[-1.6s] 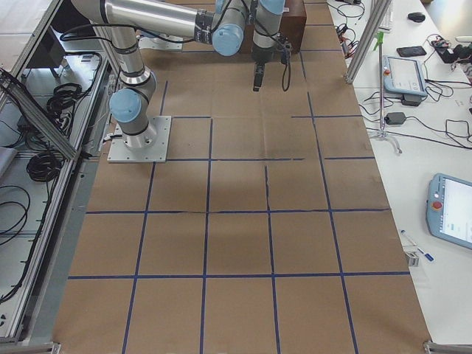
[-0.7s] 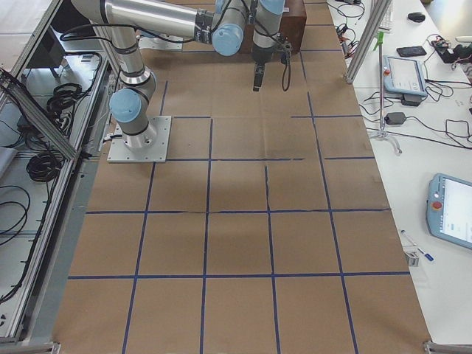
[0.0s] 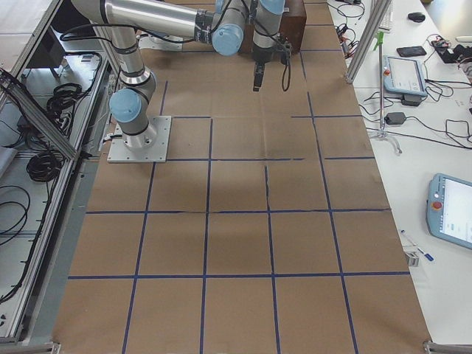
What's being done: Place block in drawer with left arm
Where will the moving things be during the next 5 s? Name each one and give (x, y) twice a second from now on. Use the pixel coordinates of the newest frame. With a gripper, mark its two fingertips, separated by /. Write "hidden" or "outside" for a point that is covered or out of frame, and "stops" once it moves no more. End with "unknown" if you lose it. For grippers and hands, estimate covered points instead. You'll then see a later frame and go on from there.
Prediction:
robot's left gripper: outside outside outside outside outside outside outside/(266, 1) outside outside outside outside

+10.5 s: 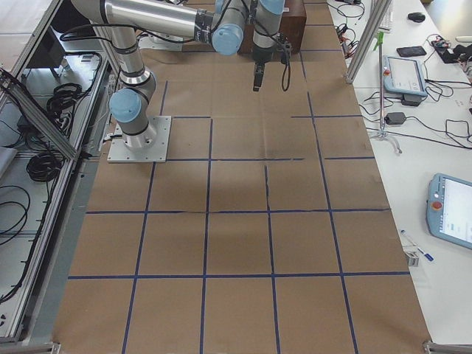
robot's left gripper: outside outside outside outside outside outside outside outside outside outside outside/(249, 2)

